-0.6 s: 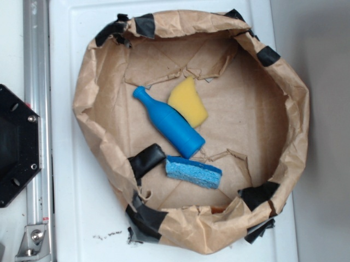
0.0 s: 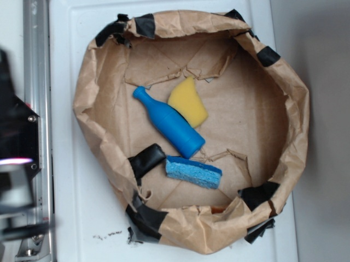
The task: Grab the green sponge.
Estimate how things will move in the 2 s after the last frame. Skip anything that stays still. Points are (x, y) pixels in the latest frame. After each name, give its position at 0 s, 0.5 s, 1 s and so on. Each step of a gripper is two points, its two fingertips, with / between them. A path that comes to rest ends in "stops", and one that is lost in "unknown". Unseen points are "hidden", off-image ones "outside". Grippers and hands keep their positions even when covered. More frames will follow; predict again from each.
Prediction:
black robot gripper: outside (153, 118)/(153, 70) (185, 114)/(185, 72) (191, 102)/(191, 64) (200, 104)/(200, 68)

